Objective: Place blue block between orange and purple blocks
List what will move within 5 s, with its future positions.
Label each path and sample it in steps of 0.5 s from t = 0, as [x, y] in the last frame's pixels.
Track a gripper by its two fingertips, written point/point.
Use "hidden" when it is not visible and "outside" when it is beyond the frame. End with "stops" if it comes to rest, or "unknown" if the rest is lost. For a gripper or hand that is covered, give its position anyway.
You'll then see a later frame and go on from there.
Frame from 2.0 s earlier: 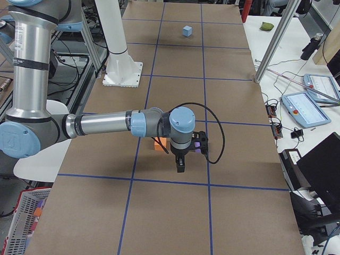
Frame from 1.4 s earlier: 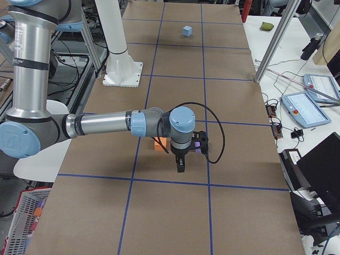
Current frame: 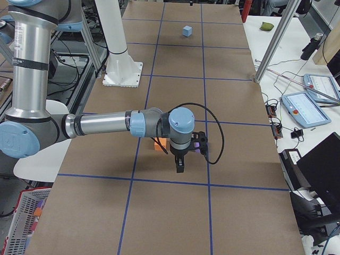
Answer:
light blue block: [187, 31] [187, 31] [187, 31] [187, 31] [186, 31] [186, 31] [186, 31] [187, 30] [187, 33] [187, 46] [188, 59]
robot's left gripper: [194, 3]/[190, 7] [192, 14]/[188, 19] [191, 22]/[186, 27] [191, 26]/[186, 31] [190, 28]/[185, 31] [190, 27]/[185, 31] [189, 28]/[185, 32] [187, 30]/[184, 33] [188, 27]/[186, 29] [188, 35]/[188, 38] [185, 55]/[186, 59]
robot's right gripper: [177, 151]/[179, 169] [177, 151]/[179, 170] [177, 151]/[179, 170] [177, 152]/[179, 170] [177, 152]/[179, 170] [176, 153]/[178, 171] [176, 153]/[178, 171] [176, 153]/[178, 171] [178, 151]/[180, 170] [187, 144]/[190, 162] [195, 121]/[198, 139]

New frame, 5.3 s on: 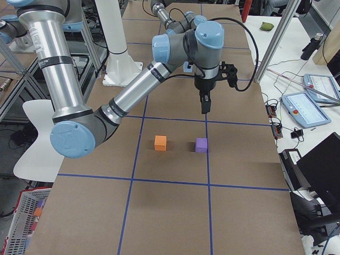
light blue block: [188, 67] [188, 70] [187, 73] [187, 75] [187, 75] [187, 75] [187, 75] [187, 75] [187, 75] [188, 75] [190, 74]
robot's left gripper: [187, 64]/[188, 69] [187, 71]/[187, 75] [186, 71]/[187, 77] [193, 63]/[194, 69] [200, 46]/[201, 51] [199, 30]/[199, 35] [199, 21]/[198, 25] stops
robot's right gripper: [202, 97]/[204, 114] [203, 74]/[204, 89] [203, 59]/[203, 72] [201, 48]/[200, 61] [193, 42]/[192, 53] [188, 46]/[187, 55] [188, 57]/[188, 65] [188, 67]/[188, 74] [186, 71]/[187, 78] [187, 74]/[188, 79] [189, 69]/[190, 74]

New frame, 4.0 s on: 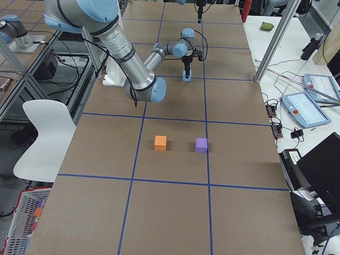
light blue block: [187, 75] [188, 75] [190, 74] [191, 77] [189, 99] [187, 121] [185, 133] [182, 141] stops
robot's right gripper: [186, 71]/[187, 78] [187, 74]/[188, 79] [189, 69]/[190, 74] [192, 75]/[192, 81] [193, 90]/[193, 97] [188, 117]/[188, 125] [185, 134]/[185, 143] [182, 138]/[182, 146] [182, 137]/[183, 145] [183, 139]/[184, 147] [183, 134]/[184, 147]

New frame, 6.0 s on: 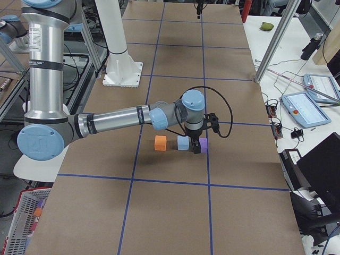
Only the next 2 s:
robot's left gripper: [200, 14]/[198, 19] outside/[193, 4] outside stops
robot's right gripper: [192, 136]/[196, 152] [174, 156]/[178, 174] [168, 158]/[170, 177] stops

